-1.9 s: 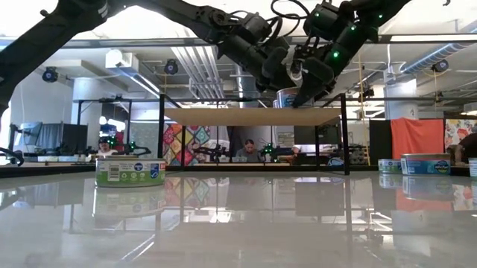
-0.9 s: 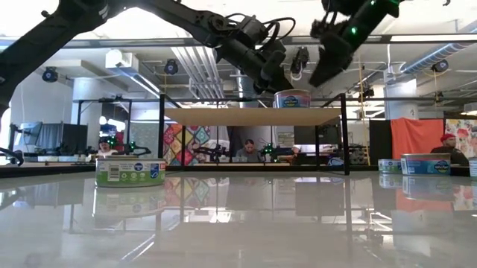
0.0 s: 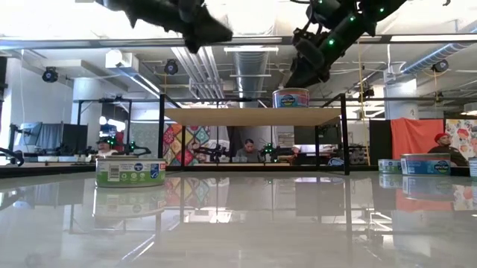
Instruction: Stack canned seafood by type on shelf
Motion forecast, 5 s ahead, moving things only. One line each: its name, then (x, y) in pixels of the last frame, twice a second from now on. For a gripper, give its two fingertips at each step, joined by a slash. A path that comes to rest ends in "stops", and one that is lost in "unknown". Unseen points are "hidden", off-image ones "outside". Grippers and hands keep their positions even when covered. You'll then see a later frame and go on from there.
blue and pink salmon can: (426, 165) (426, 165) (426, 165) (426, 165) (426, 165) (426, 165) (426, 165) (426, 165) (427, 165) (394, 166) (376, 168)
robot's left gripper: (231, 42)/(232, 38) (224, 51)/(224, 48) (221, 43)/(221, 39) (220, 40)/(220, 36) (224, 10)/(222, 6) outside outside outside outside outside (209, 71)/(208, 63)
robot's right gripper: (286, 90)/(290, 92) (291, 94)/(293, 95) (291, 93)/(293, 94) (285, 81)/(289, 83) (336, 54)/(338, 56) (405, 105)/(412, 104) (418, 132)/(417, 130) (427, 142)/(427, 142) (433, 158)/(433, 158) (408, 112)/(408, 112) (424, 166)/(424, 166)

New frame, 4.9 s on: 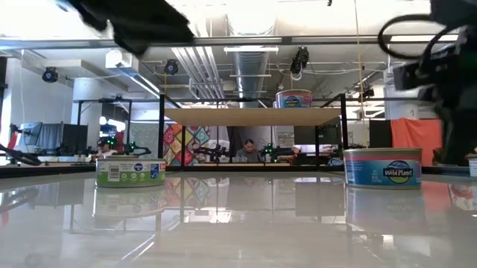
blue and pink salmon can: (382, 168) (352, 168) (353, 168) (349, 168) (339, 168) (337, 168) stops
robot's left gripper: (195, 42)/(191, 33) (246, 129)/(248, 124) (296, 151)/(295, 150) (315, 151)/(309, 142) (291, 130)/(288, 124) (301, 160)/(301, 155) (263, 129)/(259, 122) (241, 132)/(241, 119) (259, 108)/(264, 98) (250, 109)/(249, 97) (250, 108)/(252, 91)
robot's right gripper: (448, 161)/(447, 161) (402, 154)/(401, 154) (418, 151)/(412, 155) (382, 155)/(376, 152) (394, 148)/(384, 145) (373, 157)/(365, 150) (397, 128)/(381, 127) (379, 125)/(361, 121) (366, 79)/(353, 85) (347, 70)/(336, 82) (348, 65)/(336, 83)

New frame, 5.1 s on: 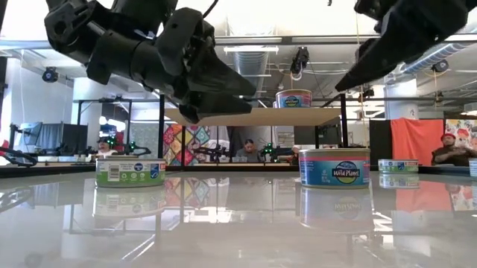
blue and pink salmon can: (334, 168) (334, 168) (334, 168) (334, 168) (332, 167) (316, 168) (306, 168) (300, 168) (302, 168) (317, 168) (332, 146)
robot's left gripper: (250, 107)/(253, 91) (244, 116)/(247, 107) (270, 150)/(278, 148) (297, 161)/(308, 161) (289, 158)/(300, 159) (260, 141)/(269, 139) (273, 147)/(283, 146) (255, 116)/(262, 112) (260, 170)/(269, 172) (269, 176)/(278, 179) (268, 145)/(279, 145)
robot's right gripper: (351, 74)/(338, 88) (377, 106)/(359, 113) (385, 150)/(364, 147) (352, 166)/(333, 157) (378, 158)/(347, 154) (370, 136)/(347, 136) (345, 157)/(335, 149) (352, 135)/(337, 138) (310, 160)/(309, 162) (322, 165)/(311, 165) (347, 127)/(327, 135)

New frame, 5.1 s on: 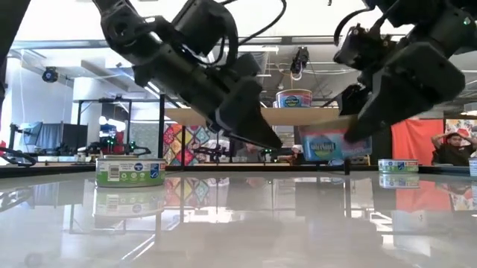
blue and pink salmon can: (335, 140) (328, 100) (311, 69) (294, 64) (292, 74) (294, 80) (293, 82) stops
robot's left gripper: (269, 144)/(279, 144) (219, 64)/(219, 52) (209, 11)/outside (236, 26)/(232, 13) (261, 29)/(255, 19) (284, 56)/(283, 49) (295, 77)/(295, 71) (294, 87)/(293, 81) (292, 90)/(291, 85) stops
robot's right gripper: (349, 134)/(328, 139) (359, 120)/(328, 134) (306, 44)/(293, 56) (295, 59)/(288, 72) (297, 72)/(288, 81) (297, 82)/(287, 93) (299, 84)/(288, 94) (300, 85)/(289, 94) (301, 82)/(291, 90) (307, 90)/(298, 97) (308, 91)/(299, 98)

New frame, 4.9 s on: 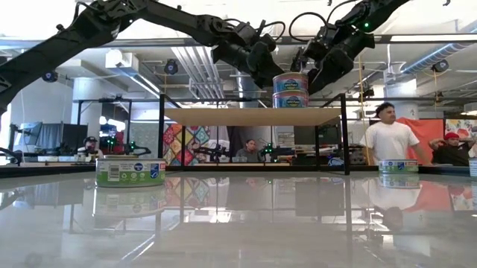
robot's left gripper: (290, 90)/(290, 84) (287, 84)/(286, 78) (290, 63)/(289, 55) (287, 55)/(285, 48) (263, 83)/(260, 77) (253, 85)/(253, 83) (192, 20)/(189, 14) (97, 106)/(95, 102) outside outside outside
robot's right gripper: (308, 91)/(299, 98) (308, 91)/(299, 98) (308, 91)/(298, 98) (310, 78)/(301, 84) (309, 47)/(302, 56) (304, 35)/(298, 46) outside outside outside/(267, 45) outside outside

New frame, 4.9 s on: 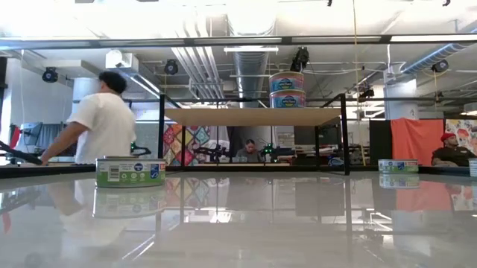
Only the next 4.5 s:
blue and pink salmon can: hidden (40, 176) (43, 176) (48, 175) (50, 175) (57, 174) (49, 176) (39, 177) stops
robot's left gripper: outside (20, 73)/outside outside outside (18, 139)/outside (11, 150)/outside (13, 149)/outside (41, 144)/(24, 141) (60, 144)/(46, 142) (52, 74)/(33, 66)
robot's right gripper: outside outside (142, 100)/(197, 129) (79, 133)/(152, 140) (99, 130)/(160, 142) (57, 131)/(133, 147) (66, 149)/(135, 158) (19, 166)/(105, 167) (23, 162)/(102, 166) (33, 171)/(105, 172)

